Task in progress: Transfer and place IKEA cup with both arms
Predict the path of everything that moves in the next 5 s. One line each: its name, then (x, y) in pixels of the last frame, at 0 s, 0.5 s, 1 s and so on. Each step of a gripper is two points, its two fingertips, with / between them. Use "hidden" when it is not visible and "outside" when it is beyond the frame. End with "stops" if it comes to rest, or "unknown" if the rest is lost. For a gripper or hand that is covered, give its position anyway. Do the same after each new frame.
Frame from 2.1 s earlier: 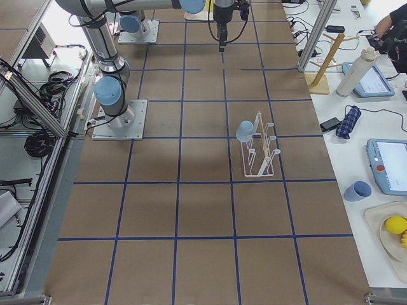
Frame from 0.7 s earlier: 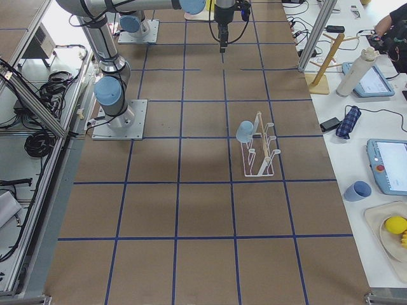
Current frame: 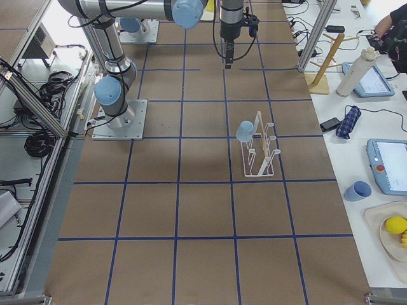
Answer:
light blue cup: (245, 132) (245, 132) (245, 132) (245, 132) (245, 132) (245, 132) (246, 131) (247, 129) (248, 128) (243, 111) hidden
robot's right gripper: (228, 57)/(229, 72) (235, 80)/(236, 96) (241, 99)/(243, 116) (244, 110)/(246, 126) (245, 115)/(247, 131) (245, 119)/(247, 135) (245, 120)/(247, 136) (245, 123)/(247, 134) (248, 119)/(250, 130) (243, 101)/(245, 113) (233, 74)/(233, 88)

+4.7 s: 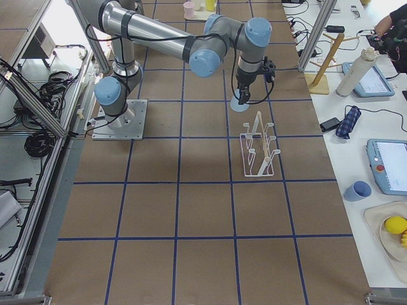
robot's left gripper: outside outside (208, 6)/(213, 2) (210, 16)/(217, 3) (209, 18)/(218, 1) (209, 17)/outside (211, 20)/(218, 2) (209, 17)/(216, 0) (212, 15)/(218, 1) (216, 8)/(218, 5) (217, 7)/(217, 6)
robot's right gripper: (239, 91)/(241, 103) (228, 60)/(227, 75) (220, 34)/(218, 49) (220, 13)/(215, 28) (224, 1)/(216, 15) outside/(214, 12) outside/(211, 8) outside/(211, 8) outside/(211, 8) outside/(210, 8) outside/(210, 11)

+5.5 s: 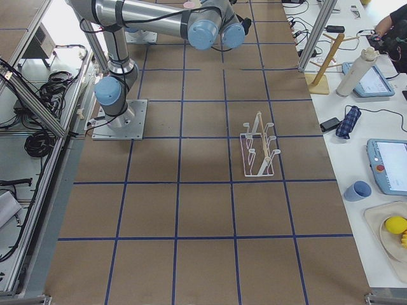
robot's left gripper: (219, 11)/(219, 10) (217, 17)/(217, 17) (212, 14)/(212, 14) (212, 4)/(212, 4) (210, 1)/(210, 1) (210, 4)/(210, 5) (212, 6)/(212, 6) stops
robot's right gripper: outside/(216, 19) (218, 17)/(211, 37) (212, 39)/(208, 58) (218, 49)/(216, 63) (225, 44)/(225, 56) (230, 40)/(232, 51) (227, 39)/(229, 50) (221, 38)/(222, 50) stops

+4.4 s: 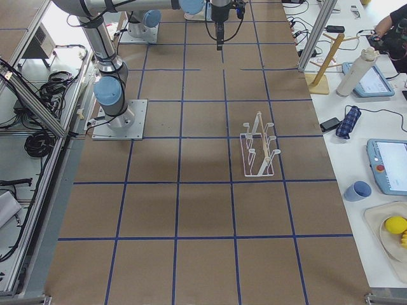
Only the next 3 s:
robot's left gripper: (212, 8)/(212, 8) (212, 8)/(212, 9) (215, 1)/(212, 5) outside outside outside outside

